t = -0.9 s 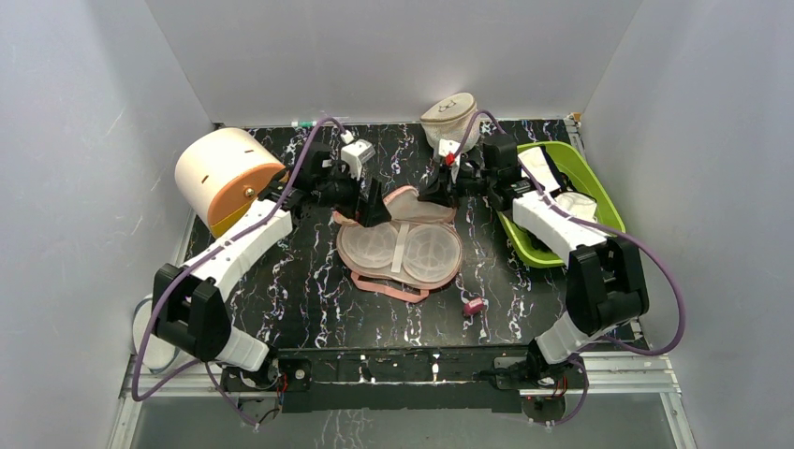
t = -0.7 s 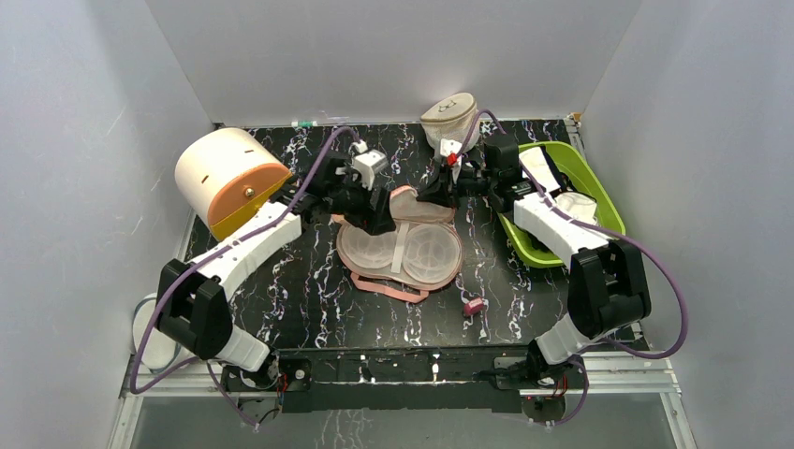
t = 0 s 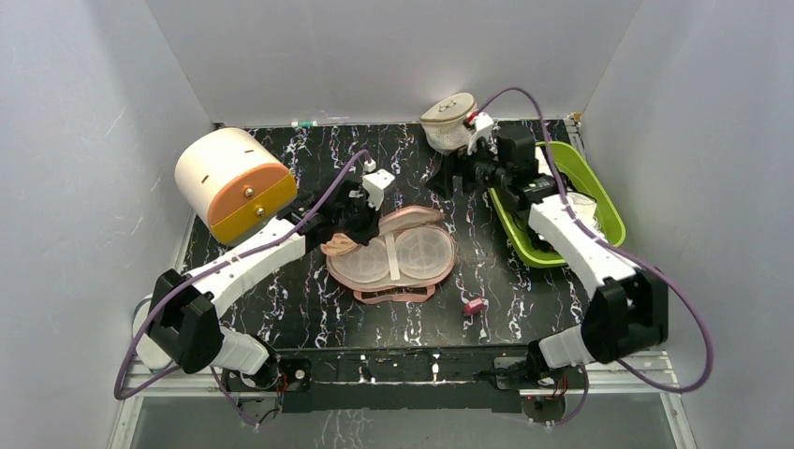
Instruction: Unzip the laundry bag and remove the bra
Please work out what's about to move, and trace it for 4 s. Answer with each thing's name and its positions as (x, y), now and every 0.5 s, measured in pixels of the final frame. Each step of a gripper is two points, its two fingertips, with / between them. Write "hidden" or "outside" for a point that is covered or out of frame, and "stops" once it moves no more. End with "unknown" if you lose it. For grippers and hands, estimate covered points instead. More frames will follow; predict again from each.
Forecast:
robot's left gripper: (379, 232)/(379, 232) (388, 265)/(390, 266) (382, 284)/(399, 293) (384, 257)/(407, 270) (395, 274)/(410, 279) (388, 286)/(406, 289) (354, 173)/(387, 180) (223, 120)/(273, 114) unknown
robot's right gripper: (429, 181)/(452, 169) (459, 170)/(492, 163) (458, 171)/(491, 165) (457, 177)/(490, 172) (457, 178)/(490, 173) (455, 180)/(488, 174) (455, 182)/(489, 176) (491, 146)/(531, 145) unknown

